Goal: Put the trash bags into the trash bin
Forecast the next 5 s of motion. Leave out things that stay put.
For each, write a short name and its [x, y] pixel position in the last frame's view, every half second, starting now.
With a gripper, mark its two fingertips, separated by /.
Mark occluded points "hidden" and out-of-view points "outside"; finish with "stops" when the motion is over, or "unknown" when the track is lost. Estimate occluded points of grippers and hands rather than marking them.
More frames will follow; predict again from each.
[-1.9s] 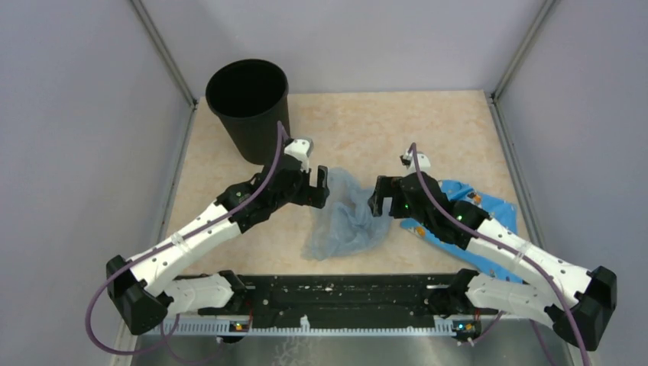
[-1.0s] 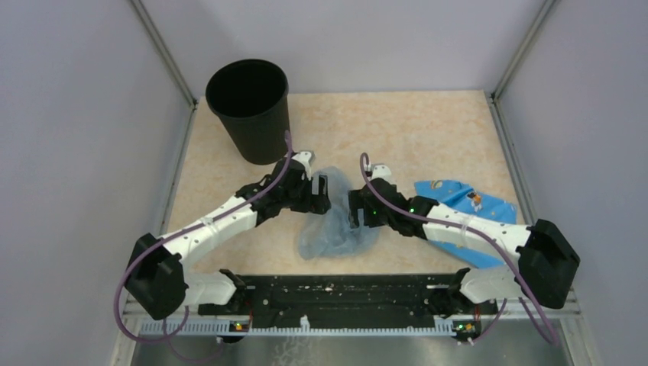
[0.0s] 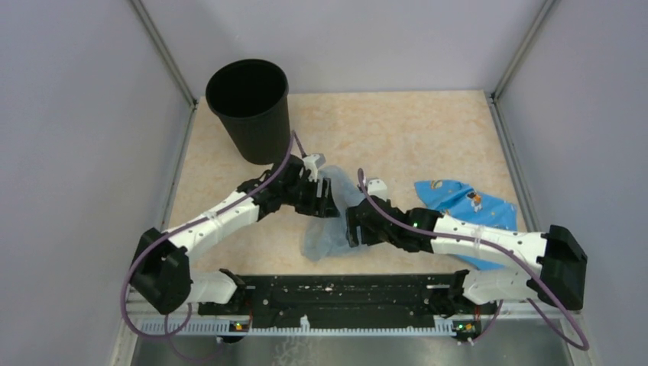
translucent light blue trash bag: [337, 215] [340, 211] [342, 199] [347, 200] [347, 196] [351, 199] [367, 207] [367, 205] [374, 117] [373, 91] [396, 66]
robot's left gripper: [322, 211]/[338, 214] [328, 210]/[328, 210] [316, 188]/[322, 188] [317, 163]/[329, 175] [333, 171]/[345, 189] [307, 167]/[325, 168] [310, 194]/[327, 192] [327, 183]/[336, 182] [350, 65]/[350, 65] [345, 139]/[345, 139] [322, 48]/[322, 48]
robot's right gripper: [348, 235]/[370, 230] [359, 242]/[359, 242] [383, 213]/[383, 213] [361, 172]/[361, 172] [352, 166]/[352, 166] [407, 211]/[407, 211] [417, 217]/[417, 217] [415, 217]/[415, 217] [412, 88]/[412, 88] [388, 169]/[389, 169] [489, 32]/[489, 33]

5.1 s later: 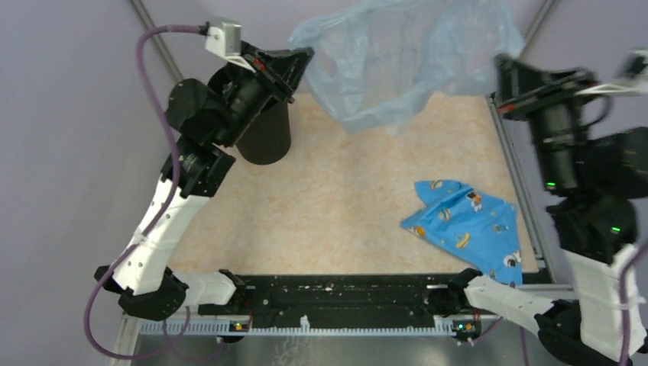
translucent light blue trash bag: [403, 57] [365, 154] [361, 142] [357, 154] [354, 161] [367, 162] [384, 162] [407, 158] [438, 147] [450, 130] [452, 122]
black trash bin: [250, 109] [250, 109] [250, 109] [250, 109] [250, 109] [250, 109] [250, 109] [259, 114] [284, 129] [314, 144] [329, 149]
robot's left gripper: [317, 52]/[317, 52] [334, 167]/[334, 167] [332, 126]/[332, 126] [336, 129]/[347, 132] [291, 121]/[319, 122] [273, 78]/[300, 78] [277, 95]/[292, 96] [286, 99]/[286, 99] [318, 116]/[318, 116] [355, 148]/[355, 148] [361, 152]/[374, 158]
robot's right gripper: [486, 55]/[486, 55] [402, 163]/[402, 163] [418, 120]/[418, 120] [406, 126]/[406, 126] [409, 129]/[409, 129] [413, 115]/[413, 115] [439, 98]/[439, 98] [457, 78]/[457, 78] [476, 44]/[476, 44] [503, 22]/[503, 22] [513, 8]/[513, 8]

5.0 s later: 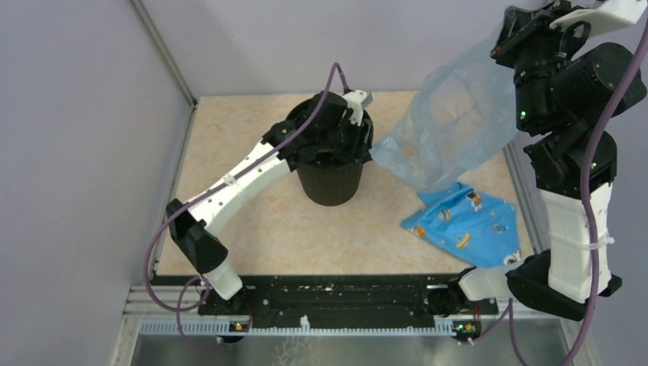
translucent light blue trash bag: [452, 121] [452, 123] [456, 127] [460, 131] [462, 131] [466, 124] [471, 96] [448, 71] [390, 65] [357, 76] [351, 81]
robot's left gripper: [361, 151]/[374, 156] [347, 148]/[361, 152] [378, 169]/[389, 170] [406, 178]/[417, 178] [411, 168]/[423, 162] [420, 148]/[421, 148] [401, 83]/[401, 83] [366, 64]/[366, 64] [306, 59]/[306, 59] [291, 71]/[291, 71] [277, 74]/[277, 74]
robot's right gripper: [513, 7]/[513, 7] [522, 2]/[523, 2] [530, 3]/[530, 3] [523, 4]/[523, 4] [518, 9]/[518, 9] [525, 12]/[525, 12] outside outside outside outside outside

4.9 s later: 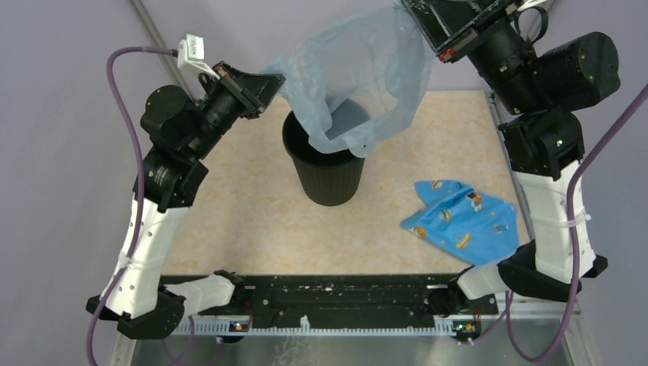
translucent light blue trash bag: [353, 79] [338, 91] [341, 98] [352, 109] [344, 111] [324, 98] stops
robot's left gripper: [281, 75]/[281, 75] [274, 77]/[274, 77] [278, 76]/[278, 76] [273, 70]/[273, 70] [276, 56]/[276, 56] [237, 57]/[237, 57] [245, 64]/[245, 64] [251, 66]/[251, 66] stops
robot's right gripper: outside [325, 41]/[325, 41] [381, 24]/[381, 24] [379, 21]/[379, 21] [328, 20]/[328, 20] [317, 26]/[335, 21] [357, 69]/[387, 64] [386, 110]/[412, 114] [397, 125]/[404, 134] [396, 127]/[402, 136] [382, 134]/[385, 137]

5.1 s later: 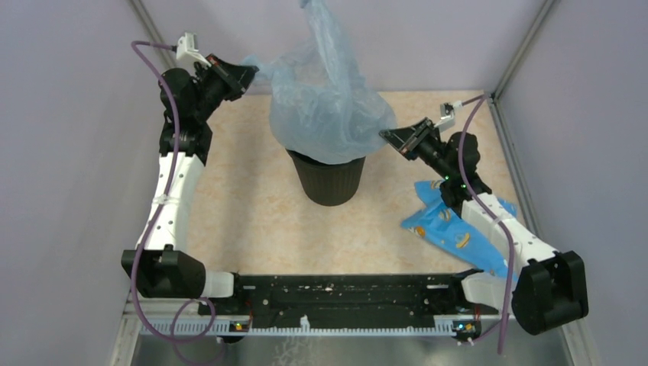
translucent light blue trash bag: [325, 98] [314, 97] [301, 96] [308, 98] [314, 105] [316, 111] [317, 112] [317, 112] [318, 112] [322, 112] [324, 115]
robot's left gripper: [256, 67]/[256, 67] [259, 66]/[259, 66] [261, 66]/[261, 66] [260, 66]/[260, 66] [262, 66]/[262, 66] [271, 72]/[271, 72] [272, 71]/[272, 71] [272, 70]/[272, 70] [274, 70]/[274, 70] [285, 69]/[285, 69] [288, 85]/[288, 85]
robot's right gripper: [381, 131]/[381, 132] [347, 119]/[347, 119] [338, 140]/[343, 139] [344, 124]/[363, 122] [336, 102]/[360, 97] [346, 127]/[355, 125] [366, 111]/[387, 108] [370, 154]/[392, 141] [333, 160]/[350, 148] [361, 137]/[361, 137] [346, 154]/[373, 143]

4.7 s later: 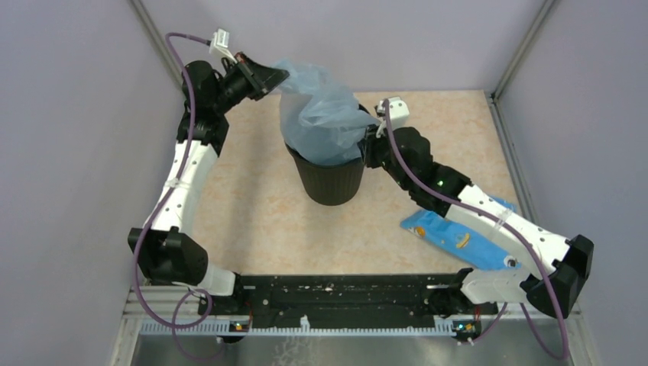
translucent light blue trash bag: [323, 114] [325, 116] [331, 119] [335, 120] [333, 117] [327, 116] [323, 118] [325, 119] [322, 118] stops
robot's left gripper: [287, 71]/[287, 71] [295, 97]/[295, 97] [319, 137]/[319, 137] [323, 129]/[323, 129] [303, 116]/[303, 116] [289, 120]/[289, 120] [298, 122]/[298, 122] [296, 124]/[296, 124] [293, 116]/[293, 116] [289, 119]/[289, 119] [287, 121]/[287, 121]
robot's right gripper: [358, 141]/[365, 140] [352, 153]/[381, 139] [349, 132]/[380, 118] [343, 109]/[377, 95] [345, 99]/[379, 86] [350, 111]/[380, 101] [343, 127]/[345, 126] [346, 120]/[372, 114] [343, 124]/[373, 105] [309, 148]/[332, 123] [321, 146]/[327, 141]

